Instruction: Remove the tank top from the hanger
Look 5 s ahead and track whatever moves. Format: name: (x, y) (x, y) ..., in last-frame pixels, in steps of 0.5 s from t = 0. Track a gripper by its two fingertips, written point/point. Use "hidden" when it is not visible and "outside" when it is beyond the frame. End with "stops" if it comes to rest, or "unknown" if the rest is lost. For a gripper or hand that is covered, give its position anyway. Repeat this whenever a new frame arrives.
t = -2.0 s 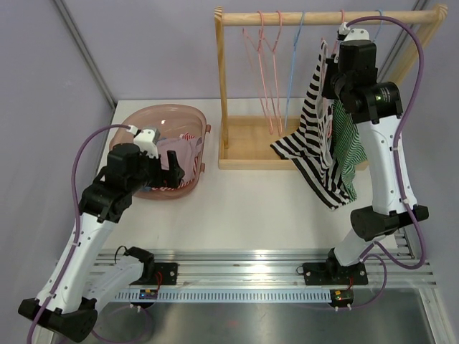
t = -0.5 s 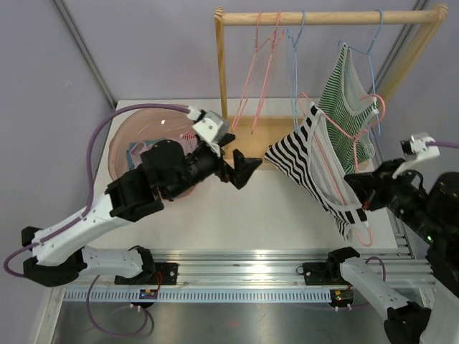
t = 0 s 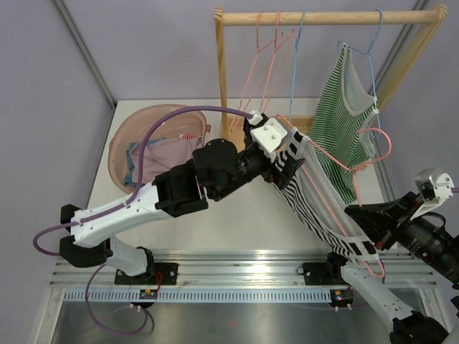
black-and-white striped tank top: (321, 197) (303, 194) (263, 195) (249, 228) (246, 234) (245, 236) (245, 236) (245, 236) (245, 236) (245, 236) (249, 239)
pink wire hanger: (343, 185) (330, 190) (313, 174) (309, 128) (368, 116) (340, 106) (335, 74) (325, 77) stops
robot's left gripper: (278, 131)/(304, 158) (275, 141)/(275, 141) (195, 126)/(195, 126) (232, 188)/(232, 188) (228, 192)/(229, 193) (196, 181)/(223, 191) (182, 185)/(210, 194) (184, 186)/(211, 196) (208, 194)/(232, 207) (237, 220)/(257, 237) (250, 239)/(251, 239)
robot's right gripper: (348, 206)/(348, 205) (345, 208)/(345, 207) (325, 203)/(325, 203) (305, 166)/(305, 166) (363, 145)/(363, 145) (333, 132)/(333, 132) (334, 82)/(335, 82) (325, 86)/(325, 86) (318, 92)/(344, 93) (333, 143)/(364, 138) (312, 183)/(335, 168)

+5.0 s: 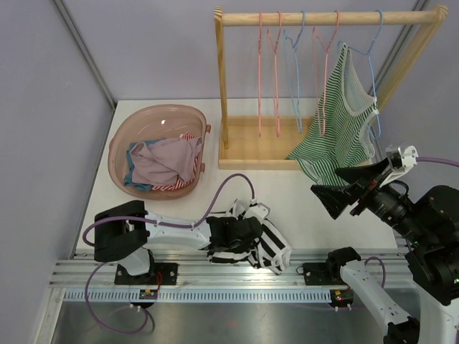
black-and-white striped tank top: (249, 239) (228, 208) (173, 146) (162, 129) (163, 128) (163, 124) stops
green-and-white striped tank top: (337, 135) (337, 135) (337, 135) (337, 135) (337, 135) (337, 135) (334, 136) (331, 135) (334, 135) (334, 139) (330, 141)
blue wire hanger: (364, 76) (364, 76) (364, 76) (364, 76) (364, 76) (364, 76) (363, 76) (358, 75) (358, 76) (360, 81) (355, 79)
robot's left gripper: (250, 239)/(250, 240) (226, 211)/(227, 211) (160, 144)/(161, 144) (143, 122)/(154, 118) (146, 125)/(172, 118) (153, 163)/(180, 163) (156, 174)/(181, 176) stops
robot's right gripper: (313, 184)/(336, 168) (316, 185)/(341, 172) (323, 177)/(351, 169) (325, 156)/(356, 157) (335, 128)/(369, 134) (347, 97)/(384, 103) (356, 80)/(374, 83) (359, 80)/(360, 80) (361, 78)/(362, 78) (371, 71)/(372, 71) (361, 72)/(362, 73)

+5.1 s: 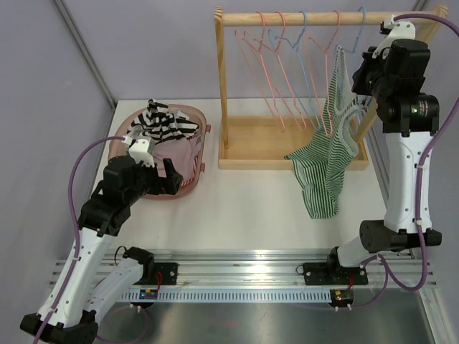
green-and-white striped tank top: (328, 142) (325, 134) (328, 131) (330, 138) (319, 182) (299, 200) (283, 208) (274, 210) (266, 210) (261, 217) (262, 230)
blue wire hanger: (352, 77) (350, 74) (356, 72) (362, 92) (336, 176) (301, 205) (293, 193) (291, 189) (287, 188) (288, 163) (320, 121)
robot's left gripper: (157, 174)/(182, 176) (157, 174)/(182, 176) (157, 174)/(182, 177) (163, 170)/(187, 174) (187, 171)/(210, 179) (206, 175)/(231, 188) (217, 168)/(245, 182) (223, 167)/(223, 167) (196, 154)/(196, 154) (223, 177)/(223, 177) (237, 203)/(237, 203)
robot's right gripper: (356, 76)/(357, 76) (344, 82)/(353, 82) (351, 77)/(351, 77) (361, 103)/(362, 103) (329, 188)/(330, 188) (301, 223)/(302, 223) (291, 201)/(291, 201) (292, 202)/(292, 201) (291, 211)/(291, 211) (285, 184)/(285, 184) (309, 136)/(309, 135)

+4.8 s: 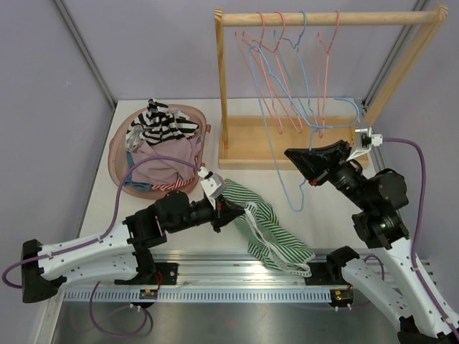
green-and-white striped tank top: (265, 231) (255, 227) (251, 227) (251, 227) (251, 227) (250, 227) (242, 222) (213, 184) (170, 130) (162, 124) (165, 133)
blue wire hanger: (297, 123) (368, 117) (356, 87) (356, 79) (357, 75) stops
robot's left gripper: (245, 209)/(245, 209) (217, 194)/(217, 194) (197, 188)/(224, 196) (198, 191)/(224, 201) (219, 199)/(243, 213) (240, 224)/(260, 241) (251, 238)/(251, 238) (214, 183)/(214, 183) (146, 116)/(147, 116) (154, 118)/(156, 117) (162, 143)/(166, 142)
robot's right gripper: (288, 150)/(288, 150) (355, 134)/(355, 134) (345, 98)/(346, 98) (354, 75)/(354, 75) (341, 79)/(368, 86) (351, 114)/(383, 122) (327, 140)/(354, 138) (324, 145)/(351, 142) (322, 143)/(346, 141) (312, 145)/(333, 143) (308, 150)/(327, 148)

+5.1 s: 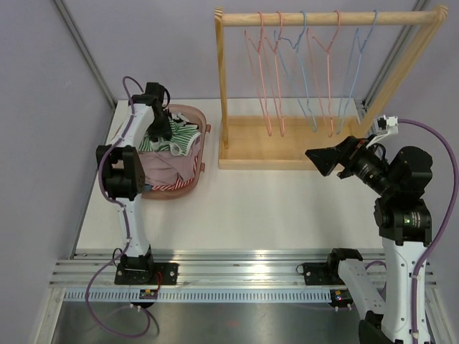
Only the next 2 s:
robot's left gripper: (158, 142)/(166, 140) (130, 118)/(157, 110) (110, 164)/(141, 156) (102, 193)/(133, 186) (111, 196)/(141, 190)
robot's right gripper: (308, 151)/(327, 149) (312, 150)/(337, 151) (326, 161)/(356, 162) (337, 182)/(369, 182) (335, 183)/(367, 184)

